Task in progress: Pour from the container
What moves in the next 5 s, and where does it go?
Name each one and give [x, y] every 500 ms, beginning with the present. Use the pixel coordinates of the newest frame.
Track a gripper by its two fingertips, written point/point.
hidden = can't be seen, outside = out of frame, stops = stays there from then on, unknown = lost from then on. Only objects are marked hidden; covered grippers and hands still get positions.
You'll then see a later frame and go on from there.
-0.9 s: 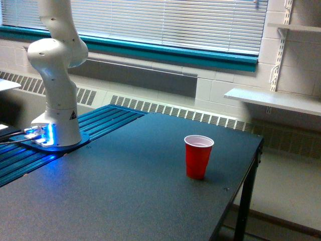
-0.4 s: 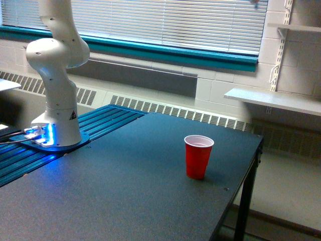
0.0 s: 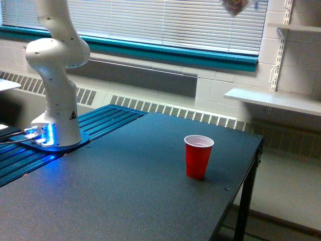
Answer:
clear plastic cup: [239, 2] [213, 31] [192, 58] [181, 81] [174, 98] [177, 102] [178, 107] [176, 110] [177, 111] [177, 113] [178, 114]
wrapped candy: [235, 7] [204, 41] [181, 69] [170, 90] [164, 105] [167, 109] [167, 112] [165, 115] [166, 116] [167, 117] [170, 119]
wrapped candy: [232, 6] [201, 39] [178, 68] [167, 88] [161, 104] [165, 108] [165, 112] [163, 114] [164, 115] [165, 116] [167, 117]
wrapped candy: [234, 3] [203, 36] [180, 64] [169, 85] [163, 102] [166, 106] [167, 109] [165, 111] [165, 113] [166, 114] [168, 114]
gripper: outside [214, 22]/[216, 22] [188, 62]/[189, 62] [178, 82]/[179, 81] [171, 99]/[173, 98] [174, 106]/[175, 105] [176, 108]/[177, 107] [171, 112]/[173, 111] [168, 115]/[170, 114] [168, 115]/[170, 114] [173, 114]/[175, 113]

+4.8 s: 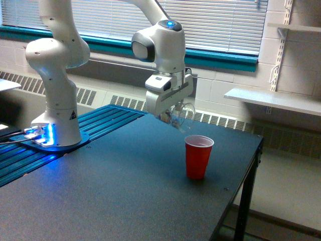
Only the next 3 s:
clear plastic cup: [177, 114] [180, 113] [184, 112] stops
red plastic cup: [198, 157] [198, 157] [198, 157] [199, 157] [201, 158] [204, 159] [204, 159]
wrapped candy: [167, 118] [175, 120] [182, 121] [189, 128] [186, 150] [168, 175] [157, 183]
wrapped candy: [165, 117] [171, 117] [177, 117] [183, 122] [186, 147] [178, 172] [173, 172]
wrapped candy: [166, 114] [171, 114] [175, 113] [180, 118] [186, 142] [192, 166] [195, 165]
gripper: [171, 114]/[173, 113] [174, 114]/[176, 113] [177, 112]/[179, 111] stops

